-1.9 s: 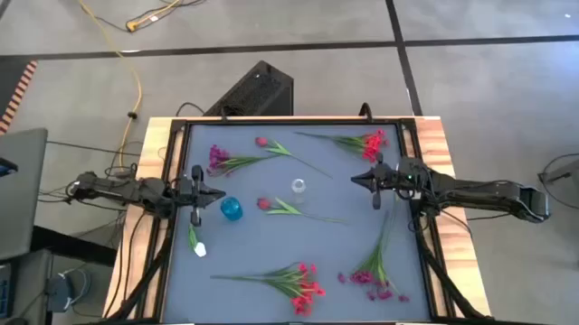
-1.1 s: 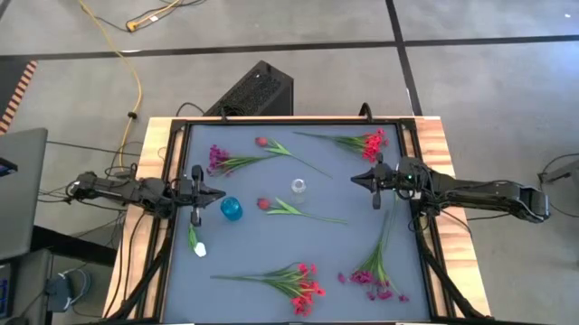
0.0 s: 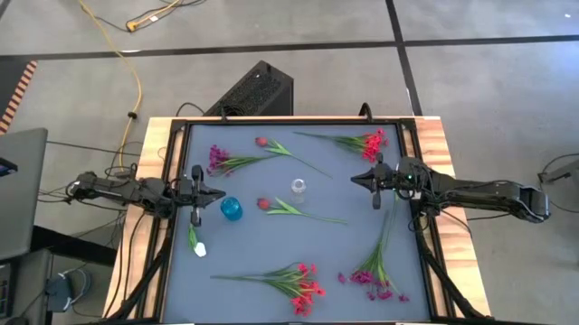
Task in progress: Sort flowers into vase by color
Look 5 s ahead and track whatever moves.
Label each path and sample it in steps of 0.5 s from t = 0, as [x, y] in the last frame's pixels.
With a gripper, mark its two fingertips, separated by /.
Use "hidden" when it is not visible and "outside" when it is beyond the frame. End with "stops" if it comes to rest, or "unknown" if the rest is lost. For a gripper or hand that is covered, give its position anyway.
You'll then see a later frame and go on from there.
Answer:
robot's left gripper: [226, 195]/[226, 195] [226, 191]/[226, 191] [225, 185]/[225, 185] [216, 164]/[216, 164] [222, 168]/[222, 168] [228, 162]/[229, 163] [203, 154]/[208, 157] [194, 162]/[199, 166] [194, 191]/[199, 194] [191, 199]/[196, 201] [197, 195]/[202, 198]
robot's right gripper: [351, 180]/[351, 179] [351, 180]/[351, 179] [351, 180]/[351, 179] [351, 180]/[351, 179] [350, 174]/[350, 173] [351, 172]/[352, 169] [351, 173]/[351, 170] [346, 185]/[346, 182] [344, 191]/[344, 189] stops

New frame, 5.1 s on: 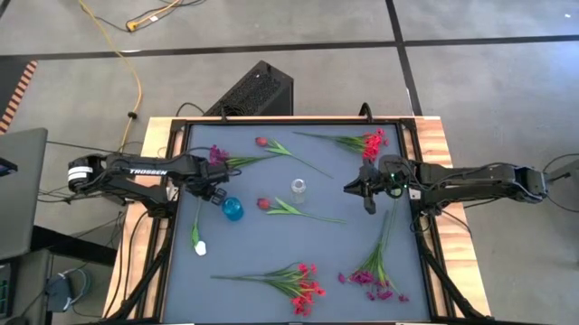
white tulip: [197, 224] [197, 224] [197, 224] [191, 227] [186, 216] [201, 199] [234, 188] [275, 192] [292, 197] stops
robot's left gripper: [199, 193]/[204, 195] [198, 192]/[203, 194] [200, 193]/[205, 196] [204, 198]/[204, 198] [192, 185]/[192, 185] [214, 165]/[214, 165] [229, 140]/[229, 140] [284, 154]/[284, 154] [302, 161]/[302, 161] stops
robot's right gripper: [344, 191]/[344, 188] [344, 191]/[344, 188] [344, 192]/[344, 189] [345, 192]/[345, 189] [346, 193]/[346, 190] [340, 190]/[340, 187] [337, 197]/[336, 194] [329, 196]/[331, 195] [305, 183]/[305, 184] [295, 172]/[294, 173] [294, 174]/[294, 174]

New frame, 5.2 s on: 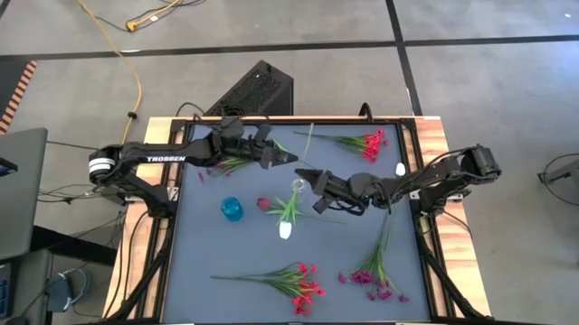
white tulip: [293, 196] [311, 172] [313, 156] [315, 140] [315, 140] [315, 139] [315, 139] [313, 138] [314, 138] [300, 139] [276, 141]
robot's left gripper: [297, 157]/[297, 158] [287, 149]/[287, 154] [299, 169]/[298, 178] [302, 165]/[302, 173] [304, 161]/[305, 170] [304, 160]/[305, 168] [311, 161]/[312, 169] [308, 161]/[309, 169] [308, 163]/[308, 164] [303, 163]/[303, 163] [292, 162]/[292, 162]
robot's right gripper: [297, 168]/[297, 168] [309, 161]/[309, 160] [305, 165]/[304, 164] [302, 161]/[302, 160] [301, 161]/[301, 160] [301, 161]/[301, 160] [301, 159]/[300, 158] [301, 159]/[301, 157] [301, 160]/[301, 158] [322, 169]/[319, 153] [335, 185]/[332, 169]

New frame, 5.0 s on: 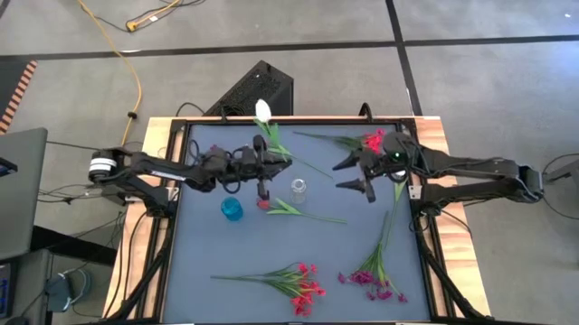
white tulip: [276, 141] [288, 142] [290, 142] [287, 143] [291, 154] [293, 159] stops
robot's left gripper: [292, 162]/[292, 162] [301, 167]/[301, 167] [300, 168]/[300, 168] [300, 166]/[301, 173] [289, 169]/[290, 178] [263, 175]/[263, 184] [257, 168]/[256, 178] [249, 166]/[249, 176] stops
robot's right gripper: [335, 185]/[332, 169] [335, 188]/[332, 172] [335, 188]/[332, 172] [336, 190]/[333, 175] [338, 191]/[335, 177] [359, 189]/[366, 180] [379, 197]/[392, 192] [384, 195]/[399, 191] [389, 188]/[404, 185] [392, 189]/[406, 186] [388, 179]/[388, 179]

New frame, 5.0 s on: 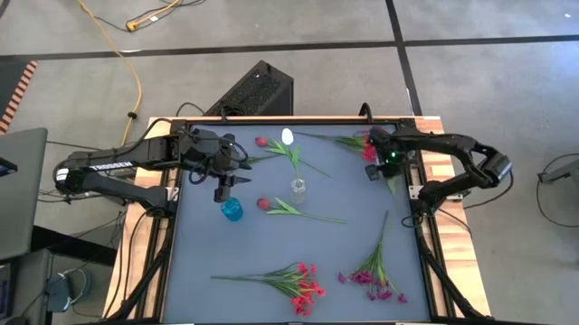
white tulip: [393, 188] [358, 153] [337, 183] [318, 184] [300, 184] [309, 183] [318, 182] [326, 175] [322, 155] [315, 149] [324, 169]
robot's left gripper: [250, 169]/[250, 179] [255, 179]/[253, 189] [278, 188]/[276, 198] [293, 200]/[290, 210] [293, 201]/[290, 211] [293, 200]/[292, 203] [294, 195]/[294, 195] [295, 169]/[295, 169] [283, 150]/[283, 150] [268, 164]/[268, 164] [298, 175]/[298, 175]
robot's right gripper: [388, 179]/[388, 179] [352, 145]/[352, 145] [334, 182]/[333, 181] [302, 197]/[302, 196] [297, 185]/[297, 184] [297, 182]/[296, 180] [303, 195]/[298, 183] [330, 204]/[325, 188] [347, 188]/[346, 172] [335, 193]/[332, 176] [297, 199]/[296, 182]

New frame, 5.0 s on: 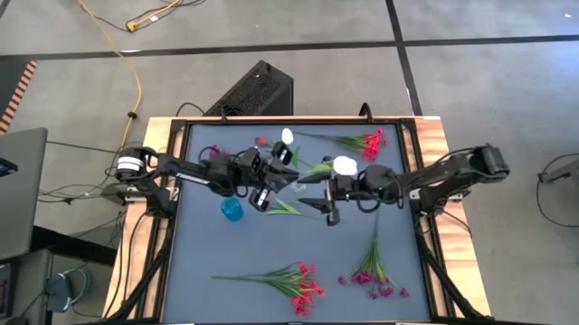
white tulip: [324, 169] [329, 172] [324, 174] [329, 174] [337, 173] [328, 169] [322, 174] [322, 172] [321, 170] [309, 167] [305, 174]
robot's left gripper: [298, 175]/[298, 175] [302, 177]/[302, 177] [299, 181]/[299, 181] [306, 177]/[306, 177] [306, 177]/[306, 177] [314, 189]/[311, 196] [313, 192]/[311, 199] [312, 196]/[312, 196] [311, 191]/[311, 191] [301, 185]/[301, 185] [308, 188]/[308, 188]
robot's right gripper: [297, 199]/[296, 182] [283, 193]/[285, 176] [290, 194]/[292, 176] [307, 186]/[308, 166] [307, 176]/[307, 174] [309, 182]/[309, 181] [309, 187]/[309, 187] [309, 188]/[309, 186] [317, 199]/[314, 186] [316, 202]/[313, 187] [300, 204]/[297, 190]

